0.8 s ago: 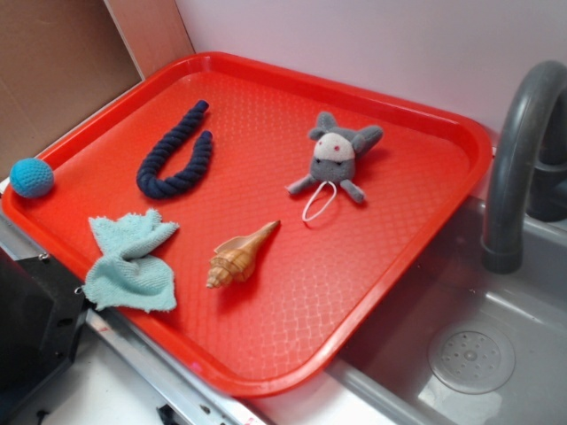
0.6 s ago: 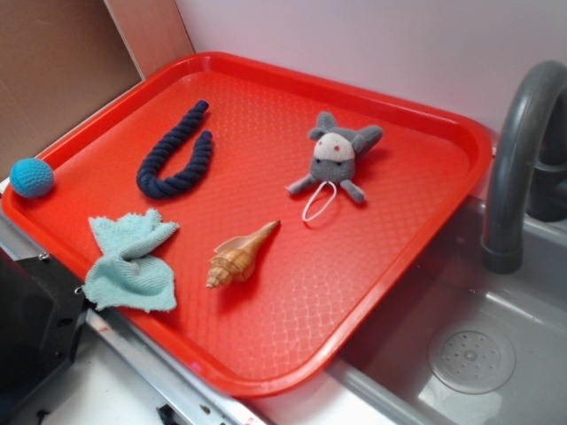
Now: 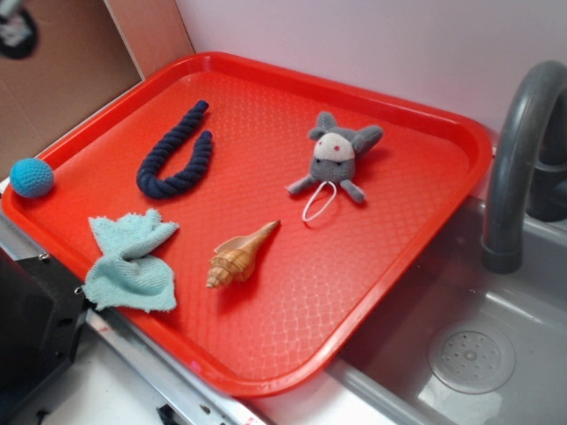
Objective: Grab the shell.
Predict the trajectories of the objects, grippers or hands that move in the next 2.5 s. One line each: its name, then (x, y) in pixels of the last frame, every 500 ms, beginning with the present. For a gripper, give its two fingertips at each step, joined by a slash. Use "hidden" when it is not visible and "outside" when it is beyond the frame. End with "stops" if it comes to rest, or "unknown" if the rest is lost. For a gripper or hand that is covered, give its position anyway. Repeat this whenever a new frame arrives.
robot's right gripper: outside/(27, 46) (96, 122)/(171, 117) (186, 186)/(258, 189) (225, 250)/(294, 265) (241, 275)/(301, 292) (233, 270)/(279, 280)

